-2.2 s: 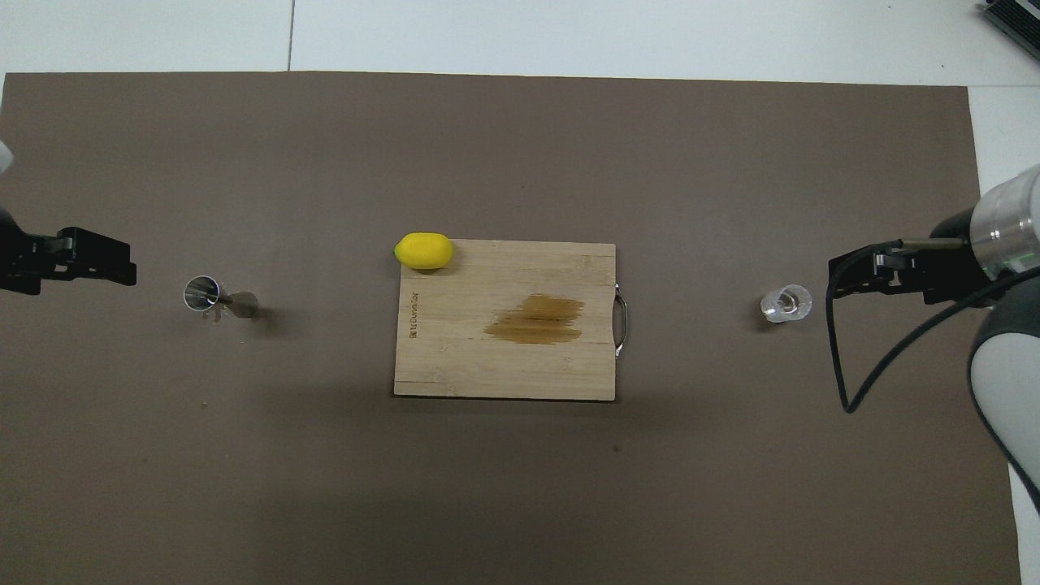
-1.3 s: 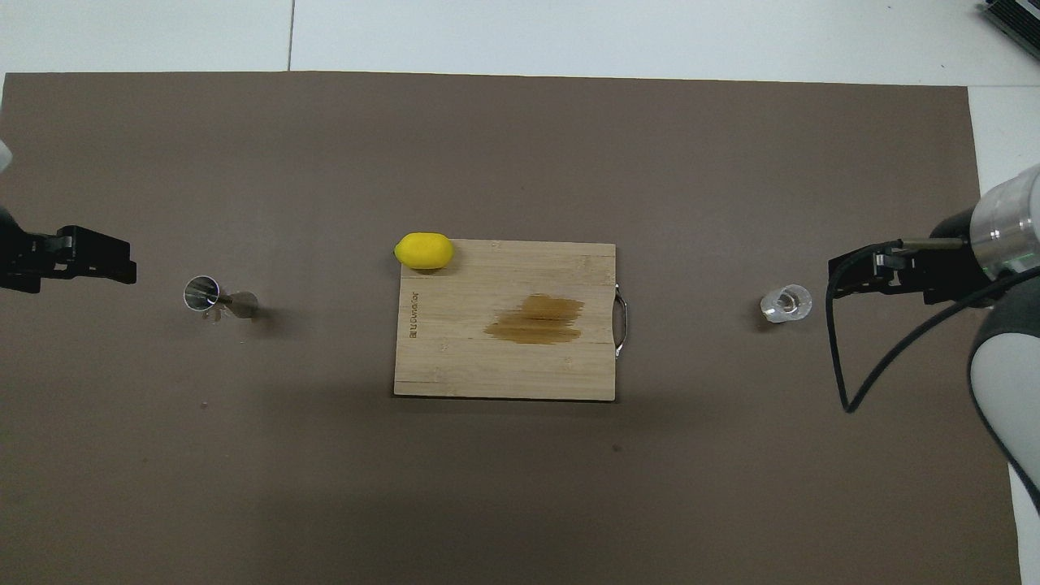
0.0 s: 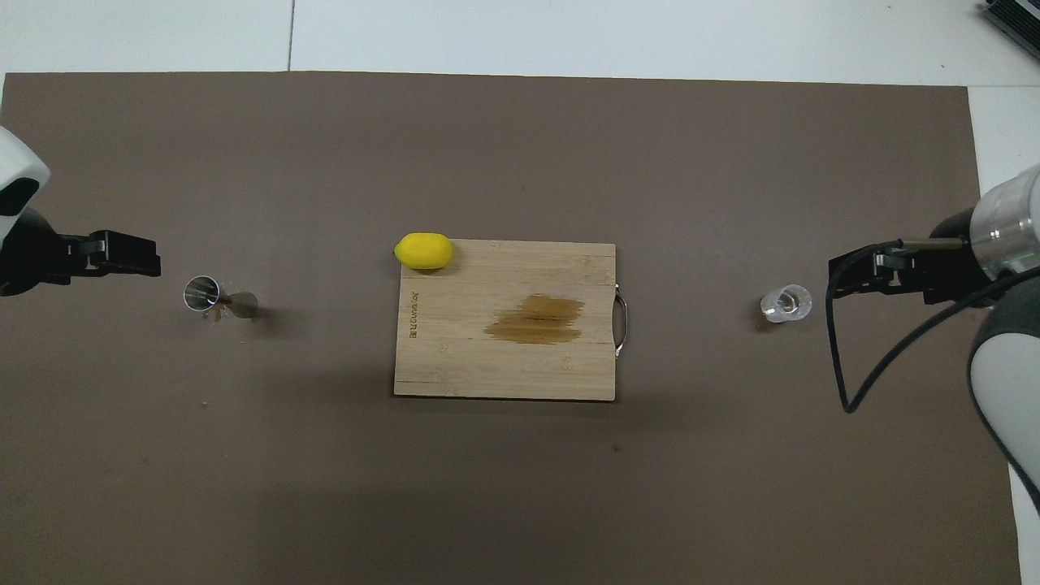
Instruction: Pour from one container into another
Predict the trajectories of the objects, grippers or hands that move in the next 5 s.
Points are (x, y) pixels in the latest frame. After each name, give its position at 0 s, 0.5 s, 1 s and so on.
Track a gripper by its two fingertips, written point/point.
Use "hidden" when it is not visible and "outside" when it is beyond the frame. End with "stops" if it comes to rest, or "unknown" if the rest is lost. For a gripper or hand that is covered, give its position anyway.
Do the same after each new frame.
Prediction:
robot's left gripper: (152, 259)/(66, 267) (191, 269)/(115, 276) (200, 271)/(126, 278) (203, 270)/(129, 277) (202, 285)/(129, 292) (180, 286)/(106, 288) (142, 280)/(79, 269) (126, 302)/(86, 262) (133, 312)/(116, 256) (142, 324)/(140, 268) (153, 330)/(156, 269)

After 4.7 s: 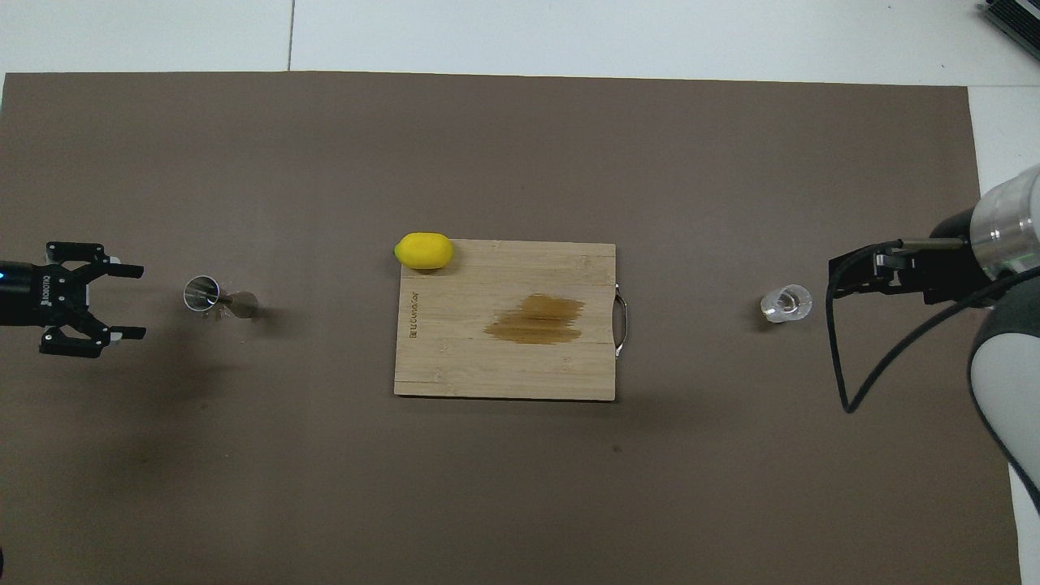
robot's left gripper: (142, 321)/(141, 262) (173, 335)/(178, 274) (191, 334)/(195, 274) (203, 323)/(206, 262) (202, 322)/(203, 261) (209, 322)/(208, 260) (210, 322)/(209, 261) (210, 322)/(209, 263) (214, 315)/(213, 269) stops

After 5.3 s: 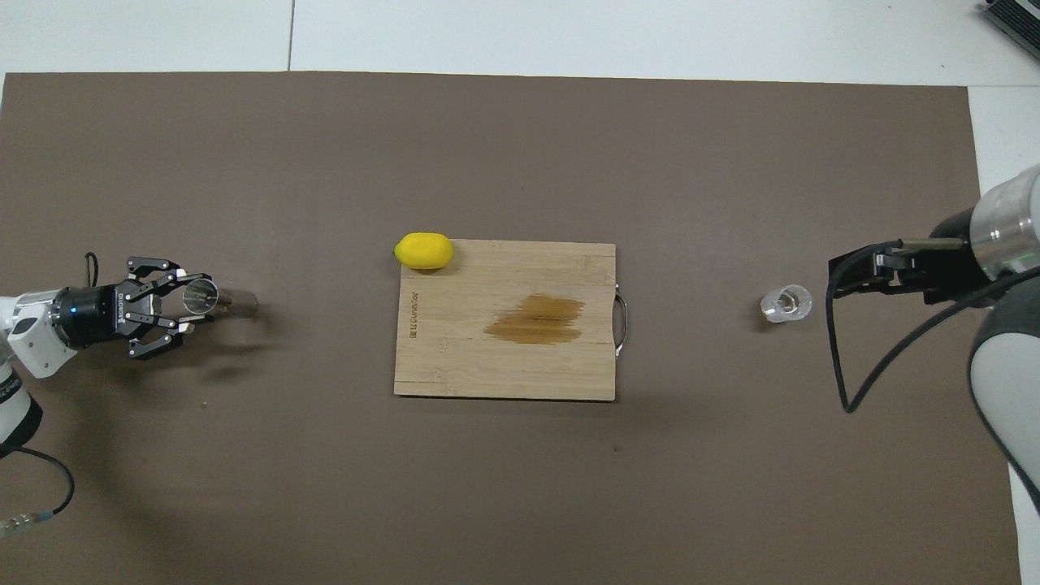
steel jigger: (219, 299) (220, 299) (228, 299) (250, 299) (310, 300) (379, 302) (443, 304) (491, 305) (529, 306) (541, 308) (541, 305)
robot's left gripper: (208, 310)/(207, 274) (209, 309)/(208, 276) (217, 306)/(217, 273) (256, 306)/(259, 273) (311, 307)/(316, 273) (370, 318)/(375, 284) (444, 320)/(446, 286) (509, 316)/(506, 282) (543, 319)/(537, 285) (548, 319)/(541, 285) (547, 328)/(537, 281)

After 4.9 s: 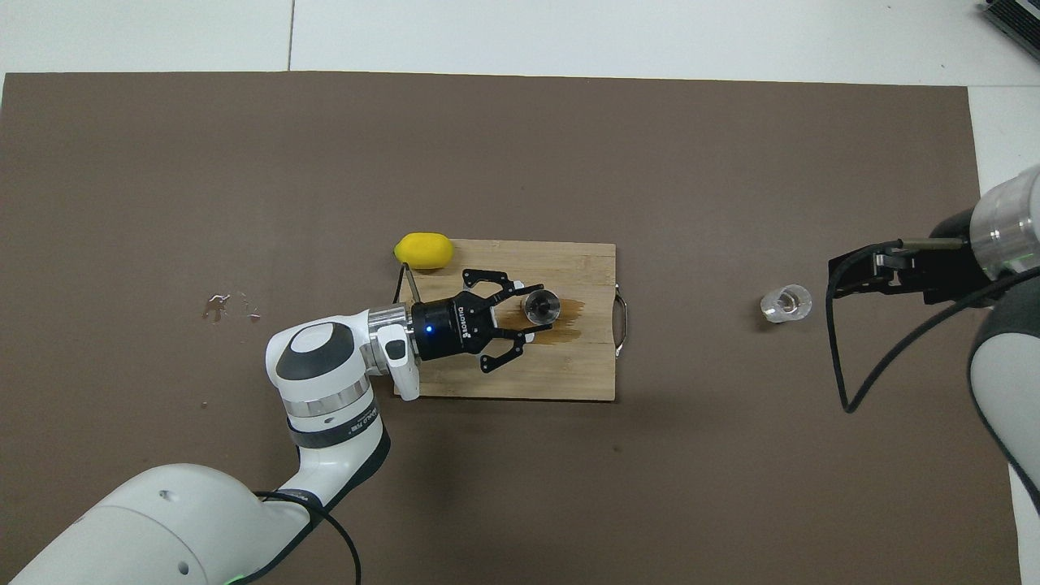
robot's left gripper: (549, 320)/(542, 284) (542, 338)/(529, 277) (530, 329)/(515, 269) (495, 341)/(482, 281) (443, 342)/(433, 279) (355, 357)/(358, 292) (239, 369)/(259, 309) (117, 362)/(153, 303) (7, 340)/(54, 278) outside outside
robot's right gripper: (926, 293)/(837, 287) (926, 293)/(837, 287) (926, 293)/(837, 287) (927, 299)/(837, 293) (966, 310)/(885, 284) (914, 318)/(864, 258) (878, 320)/(857, 249) (869, 316)/(854, 255) (841, 324)/(829, 269) (809, 324)/(797, 270) (793, 325)/(783, 278)

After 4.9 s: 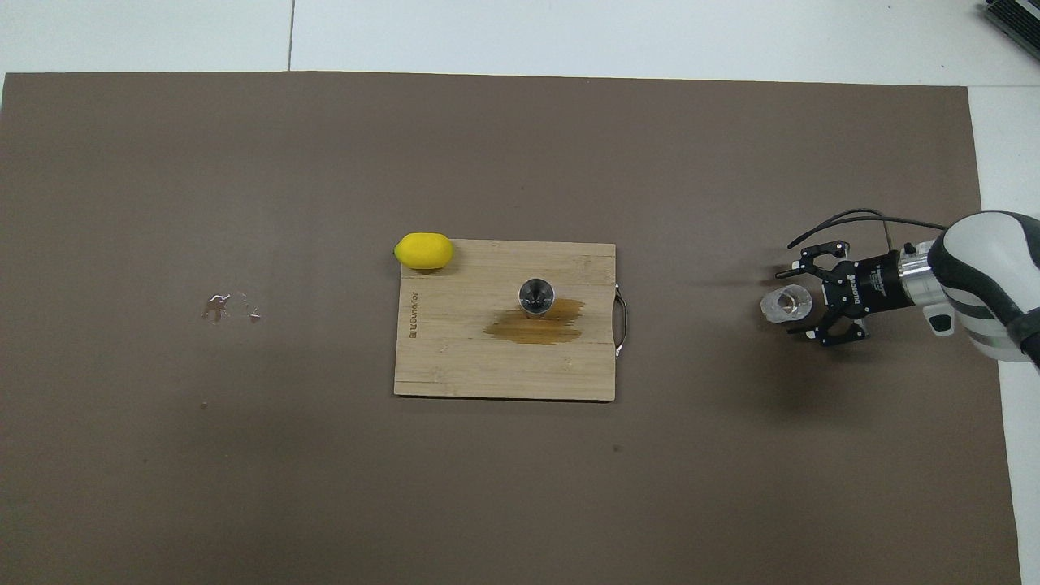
clear shot glass: (786, 304) (788, 299) (777, 263) (708, 243) (653, 250) (600, 264) (578, 275) hidden hidden hidden hidden
robot's left gripper: outside outside (5, 287)/outside (51, 290)/(0, 232) (94, 294)/(20, 266) (131, 302)/(50, 298) (150, 306)/(69, 300) (149, 306)/(68, 300) (148, 302)/(67, 297) (166, 292)/(86, 286) (151, 291)/(71, 286)
robot's right gripper: (795, 327)/(784, 276) (788, 314)/(783, 284) (784, 277)/(783, 245) (719, 262)/(718, 228) (650, 273)/(648, 237) (611, 282)/(608, 246) (592, 283)/(587, 247) (587, 293)/(579, 258) (592, 293)/(583, 259) (590, 296)/(579, 263) (586, 298)/(574, 265)

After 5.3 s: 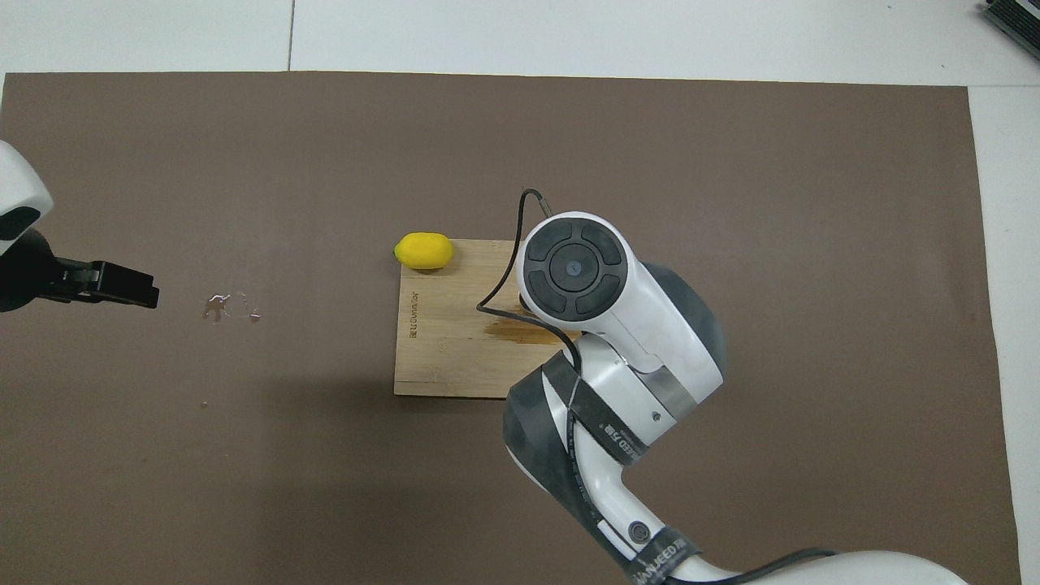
clear shot glass: hidden (565, 281) (598, 258) (630, 253) (716, 272) (751, 289) (764, 297) stops
robot's right gripper: (586, 295)/(575, 261) (579, 293)/(573, 258) (599, 277)/(599, 242) (652, 278)/(655, 246) (718, 291)/(721, 260) (759, 312)/(759, 282) (764, 313)/(762, 283) (791, 319)/(780, 261) (813, 299)/(795, 237) (823, 293)/(768, 245) (893, 273)/(813, 251)

